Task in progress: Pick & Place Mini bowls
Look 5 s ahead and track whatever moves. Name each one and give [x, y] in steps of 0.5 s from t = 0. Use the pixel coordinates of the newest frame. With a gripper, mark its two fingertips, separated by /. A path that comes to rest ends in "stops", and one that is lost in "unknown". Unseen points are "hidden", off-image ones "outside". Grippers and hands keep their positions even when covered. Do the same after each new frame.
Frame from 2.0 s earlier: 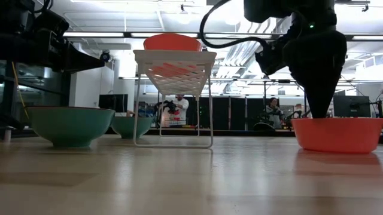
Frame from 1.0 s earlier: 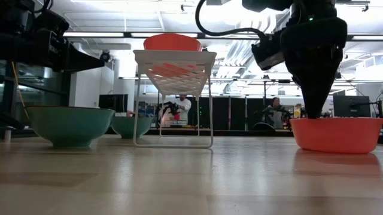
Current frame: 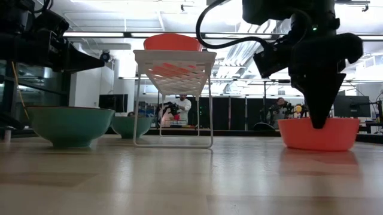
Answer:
red plastic mini bowl: [319, 134] [310, 109] [302, 83] [271, 53] [234, 31] [196, 17] [172, 20] [173, 26] [173, 28] [172, 32] [172, 36]
robot's right gripper: [317, 130]/[317, 130] [325, 121]/[325, 121] [320, 80]/[320, 80] [283, 40]/[283, 40] [256, 27]/[256, 27] [217, 14]/[217, 14] [195, 19]/[195, 19] [195, 26]/[195, 26] [197, 27]/[197, 27] [195, 30]/[195, 30] [196, 31]/[193, 30]

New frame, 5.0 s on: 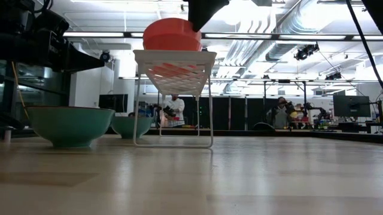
red plastic mini bowl: [172, 36] [172, 36] [172, 36] [172, 36] [172, 36] [172, 36] [172, 36] [172, 37] [172, 40] [172, 44] [172, 44]
robot's right gripper: [196, 31]/[193, 30] [196, 30]/[191, 29] [202, 21]/[197, 20] [203, 9]/[203, 9] [213, 6]/[213, 6] [206, 12]/[206, 12] [191, 13]/[191, 13] [186, 20]/[186, 20] [187, 29]/[187, 29] [186, 15]/[186, 15] [213, 36]/[213, 36]

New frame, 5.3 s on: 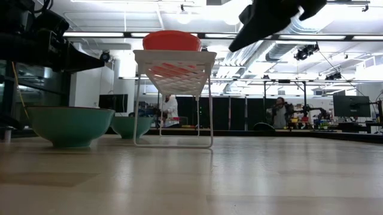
robot's left gripper: [103, 53]/[103, 53] [103, 53]/[103, 53] [103, 53]/[103, 53] [103, 53]/[103, 53] [92, 38]/[91, 38] [30, 26]/[30, 26] outside outside outside outside outside
robot's right gripper: [231, 49]/[231, 49] [244, 23]/[244, 23] [254, 25]/[254, 25] [253, 21]/[253, 21] stops

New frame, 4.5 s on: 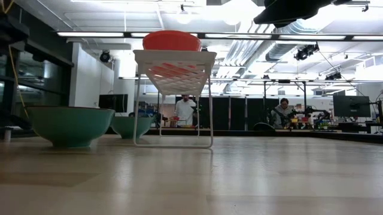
red plastic mini bowl: hidden hidden hidden hidden hidden hidden [20, 42] [101, 16] [121, 4] [131, 4] [123, 2]
robot's right gripper: [255, 20]/[255, 20] [256, 21]/[256, 21] [256, 20]/[256, 20] [256, 19]/[256, 19] [256, 19]/[256, 19] [256, 19]/[256, 19] [258, 14]/[258, 14] [249, 13]/[249, 13] outside outside outside

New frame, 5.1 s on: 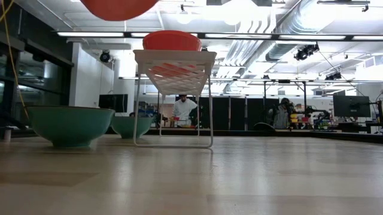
red plastic mini bowl: [119, 1] [83, 11] [57, 24] [66, 19] [91, 12] [120, 6] [146, 1] [156, 8] [164, 14] [168, 22] [169, 28]
robot's left gripper: outside outside [100, 18]/[100, 18] [112, 8]/[112, 8] [121, 15]/[121, 15] [152, 4]/[152, 4] outside outside outside [178, 18]/[178, 18] [179, 24]/[179, 24]
robot's right gripper: outside outside outside outside outside outside outside [272, 9]/[269, 6] [296, 23]/[296, 23] [299, 39]/[299, 39] [296, 45]/[296, 45]

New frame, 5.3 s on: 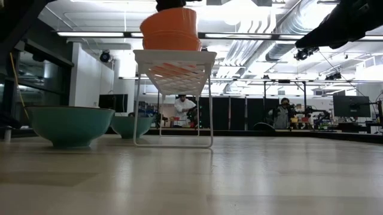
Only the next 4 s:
red plastic mini bowl: [169, 26] [171, 33] [172, 37] [172, 39] stops
robot's left gripper: [179, 26]/[179, 26] [182, 36]/[182, 36] [183, 38]/[181, 35] [183, 39]/[178, 34] [182, 26]/[178, 23] [180, 22]/[180, 22] [181, 3]/[181, 3] outside [170, 3]/[170, 3]
robot's right gripper: [296, 45]/[296, 45] [296, 45]/[296, 45] [297, 46]/[297, 46] [297, 47]/[297, 47] [298, 49]/[298, 49] stops

